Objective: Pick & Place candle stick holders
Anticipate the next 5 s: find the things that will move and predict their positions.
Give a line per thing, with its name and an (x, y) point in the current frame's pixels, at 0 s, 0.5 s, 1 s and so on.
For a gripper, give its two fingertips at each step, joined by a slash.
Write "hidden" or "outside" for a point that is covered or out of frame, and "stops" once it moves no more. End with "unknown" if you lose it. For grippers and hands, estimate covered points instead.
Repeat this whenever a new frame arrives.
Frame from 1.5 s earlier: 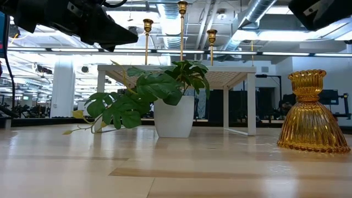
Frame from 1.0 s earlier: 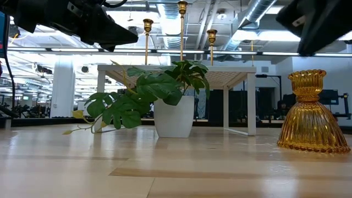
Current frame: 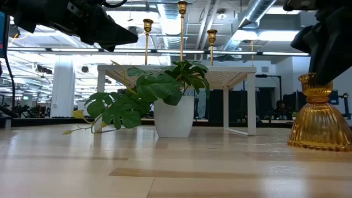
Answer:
amber ribbed glass candlestick holder: (320, 112) (287, 86) (255, 59) (229, 39) (228, 46) (227, 52) (227, 54) (226, 52) stops
robot's left gripper: (140, 40)/(140, 40) (140, 40)/(140, 40) (134, 54)/(133, 53) (129, 62)/(129, 62) (129, 62)/(129, 62) (129, 62)/(129, 62) (129, 62)/(129, 62) (129, 62)/(129, 62) (129, 62)/(129, 62) (124, 39)/(124, 39) outside
robot's right gripper: (323, 90)/(316, 91) (309, 59)/(309, 59) (261, 5)/(261, 5) (232, 24)/(232, 24) (231, 36)/(231, 36) (227, 41)/(227, 41) (227, 46)/(227, 46) (224, 36)/(222, 36) (232, 1)/(231, 3) outside outside

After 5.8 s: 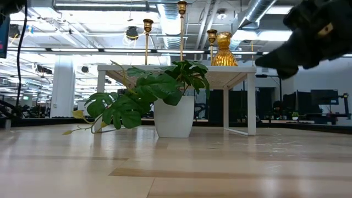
amber ribbed glass candlestick holder: hidden hidden hidden hidden hidden hidden hidden hidden hidden (1, 19) (28, 24)
robot's right gripper: (257, 61)/(257, 61) (250, 79)/(250, 79) (246, 82)/(246, 82) (248, 86)/(248, 86) (280, 73)/(280, 73) (287, 65)/(287, 65) (287, 65)/(287, 65) (283, 66)/(283, 66) (281, 66)/(281, 66) stops

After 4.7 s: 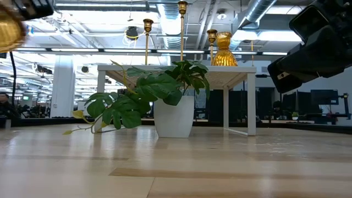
amber ribbed glass candlestick holder: (1, 19) (46, 27) (91, 36) (136, 44) (135, 47) stops
robot's left gripper: outside (86, 4)/outside (133, 18)/(134, 16) (134, 38)/(135, 36) (134, 42)/(135, 41) (134, 44)/(137, 42) (137, 37)/(140, 33) (138, 0)/outside (146, 15)/(146, 15) (140, 31)/(140, 31) (141, 42)/(141, 42)
robot's right gripper: (281, 67)/(281, 67) (283, 74)/(283, 74) (280, 97)/(280, 97) (266, 103)/(266, 103) (268, 103)/(268, 103) (268, 103)/(268, 103) (268, 103)/(268, 103) (267, 101)/(267, 101) stops

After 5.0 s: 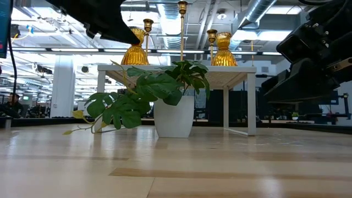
amber ribbed glass candlestick holder: (135, 48) (136, 48) (136, 49) (137, 50) (137, 50) (137, 50) (137, 50) (137, 50) (137, 50) (140, 51) (143, 53)
robot's left gripper: (141, 42)/(141, 42) (144, 41)/(144, 41) (144, 29)/(144, 29) (143, 22)/(143, 22) (142, 21)/(142, 21) (140, 27)/(140, 27) (137, 37)/(137, 37) (138, 37)/(138, 37) (135, 19)/(135, 19) (141, 34)/(141, 34) (128, 31)/(128, 31)
robot's right gripper: (266, 99)/(266, 99) (266, 100)/(266, 100) (265, 95)/(265, 95) (260, 51)/(260, 51) (255, 48)/(255, 48) (275, 28)/(275, 28) (282, 27)/(282, 27) (278, 50)/(278, 50) (281, 48)/(281, 48) stops

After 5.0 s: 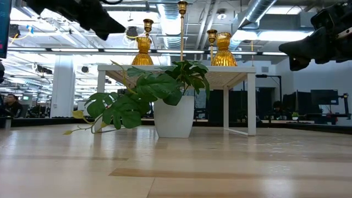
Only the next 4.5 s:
robot's left gripper: (128, 31)/(128, 31) (103, 38)/(103, 38) (100, 32)/(100, 32) (92, 12)/(92, 11) (89, 56)/(89, 56) stops

